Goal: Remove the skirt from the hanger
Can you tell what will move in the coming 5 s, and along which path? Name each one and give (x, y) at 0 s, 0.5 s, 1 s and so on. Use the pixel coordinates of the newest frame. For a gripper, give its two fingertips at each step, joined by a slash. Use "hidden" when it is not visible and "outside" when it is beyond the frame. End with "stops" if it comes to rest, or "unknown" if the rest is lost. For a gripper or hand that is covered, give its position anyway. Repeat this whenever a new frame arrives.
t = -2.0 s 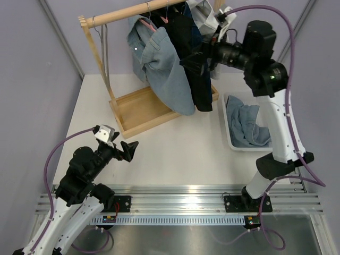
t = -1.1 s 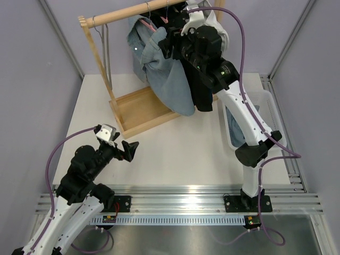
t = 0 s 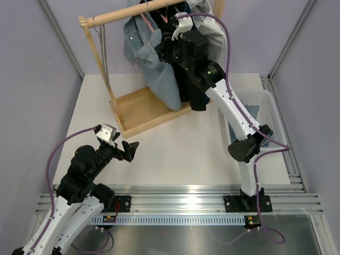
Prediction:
light blue denim skirt: (154, 57) (149, 54) (147, 54) (146, 55) (146, 56) (151, 78) (170, 111) (175, 126) (176, 128) stops
pink hanger: (150, 27) (148, 26) (146, 26) (144, 26) (142, 27) (145, 50) (161, 90) (167, 109) (170, 113) (171, 115) (172, 115)
robot's left gripper: (121, 133)/(138, 142) (121, 134)/(139, 142) (121, 134)/(139, 142) (121, 134)/(139, 142) (121, 134)/(139, 142) (122, 134)/(140, 143) (137, 129)/(147, 130) (159, 133)/(163, 126) (166, 119)/(167, 112) (171, 113)/(171, 107) (173, 109)/(173, 106)
robot's right gripper: (155, 49)/(164, 47) (157, 51)/(159, 50) (153, 52)/(155, 51) (153, 52)/(155, 51) (156, 48)/(157, 47) (164, 70)/(166, 69) (182, 105)/(183, 103) (189, 124)/(190, 123) (192, 127)/(193, 126) stops

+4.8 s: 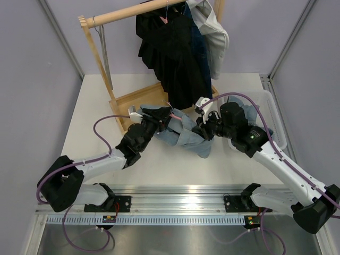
light blue denim skirt: (178, 130) (178, 129) (171, 131) (174, 144) (178, 149) (179, 149) (180, 149) (180, 148) stops
pink hanger: (172, 115) (172, 115) (163, 119) (169, 135) (172, 142) (174, 142) (175, 142) (176, 142) (177, 140) (177, 138) (174, 135)
robot's left gripper: (172, 112)/(172, 106) (174, 107)/(174, 106) (169, 114)/(170, 113) (179, 141)/(179, 141) (184, 148)/(184, 149) (184, 147)/(185, 147) (184, 147)/(185, 147) (186, 149)/(187, 149) (186, 147)/(187, 148) (186, 149)/(187, 150) (184, 149)/(185, 150)
robot's right gripper: (193, 129)/(193, 128) (193, 130)/(194, 128) (194, 141)/(201, 121) (194, 157)/(191, 137) (179, 138)/(182, 125) (178, 138)/(182, 126) (181, 132)/(181, 132) (183, 119)/(183, 119) (181, 108)/(181, 108) (185, 100)/(185, 100) (186, 107)/(186, 107)

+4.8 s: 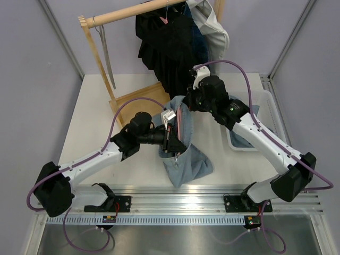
light blue denim skirt: (182, 145) (183, 148) (183, 151) stops
pink hanger: (178, 137) (170, 132) (163, 127) (152, 123) (150, 123) (152, 126) (152, 126) (153, 125) (154, 125) (157, 128) (159, 114)
robot's left gripper: (187, 149)/(188, 150) (179, 141)/(180, 141) (171, 123)/(172, 123) (151, 114)/(152, 113) (149, 114)/(149, 113) (150, 118)/(150, 117) (152, 118)/(152, 117) (153, 118)/(153, 116) (153, 117)/(153, 116) (154, 121)/(152, 110) (138, 123)/(141, 113)
robot's right gripper: (186, 99)/(186, 99) (188, 122)/(188, 122) (191, 146)/(191, 146) (198, 149)/(198, 149) (199, 148)/(202, 132) (190, 152)/(189, 132) (183, 142)/(187, 127) (185, 134)/(186, 130) (185, 132)/(185, 132) (188, 133)/(188, 133) (192, 124)/(192, 124)

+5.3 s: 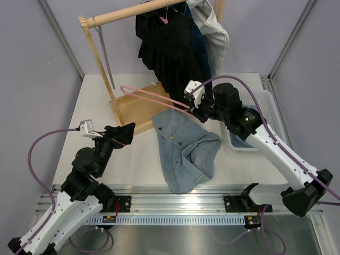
pink hanger: (157, 99) (146, 59) (136, 41) (124, 29) (112, 33) (109, 37) (114, 43) (120, 49) stops
robot's left gripper: (120, 126)/(133, 123) (117, 136)/(134, 142) (118, 137)/(135, 144) (117, 137)/(135, 144) (119, 137)/(136, 145) (120, 138)/(137, 146) (127, 138)/(142, 148) (140, 143)/(155, 151) (138, 145)/(153, 153) (136, 145)/(151, 153) (135, 144)/(150, 153)
robot's right gripper: (188, 110)/(188, 110) (175, 75)/(175, 75) (160, 65)/(160, 65) (148, 58)/(148, 58) (136, 63)/(136, 63) (133, 66)/(136, 64) (130, 76)/(143, 62) (171, 105)/(178, 80) (183, 162)/(183, 144) (175, 156)/(180, 139) (186, 163)/(190, 147)

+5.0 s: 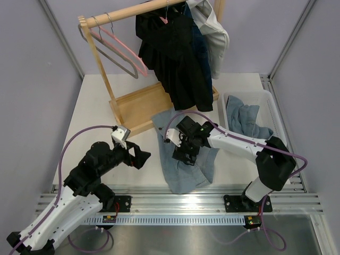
light blue denim skirt: (186, 151) (188, 151) (197, 132) (242, 110) (273, 99) (263, 108) (256, 116) (254, 121) stops
robot's right gripper: (187, 163)/(191, 147) (194, 158)/(194, 158) (204, 117)/(204, 117) (276, 66)/(276, 66) (277, 79)/(277, 79) (248, 85)/(248, 85) (262, 103)/(262, 103) (254, 118)/(255, 118) (263, 104)/(278, 99) (224, 74)/(238, 59) (182, 50)/(196, 45)

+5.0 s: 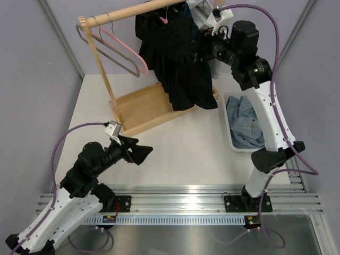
black skirt: (174, 56) (174, 55) (173, 54) (171, 52) (174, 61) (186, 93) (195, 123) (195, 126) (194, 129) stops
pink hanger: (167, 24) (167, 23) (166, 21) (165, 18) (165, 29) (171, 69) (179, 112) (179, 118) (179, 123) (180, 127) (180, 127)
robot's left gripper: (139, 140)/(152, 147) (139, 141)/(153, 148) (139, 141)/(152, 148) (139, 141)/(152, 148) (139, 141)/(152, 148) (141, 138)/(154, 145) (152, 135)/(161, 143) (171, 140)/(174, 137) (174, 130)/(175, 128) (175, 127)/(175, 124) (178, 123)/(178, 120)
robot's right gripper: (181, 49)/(194, 45) (176, 43)/(185, 41) (177, 45)/(178, 44) (175, 40)/(177, 40) (177, 48)/(179, 47) (190, 81)/(192, 80) (203, 133)/(204, 131) (203, 136)/(203, 134) stops

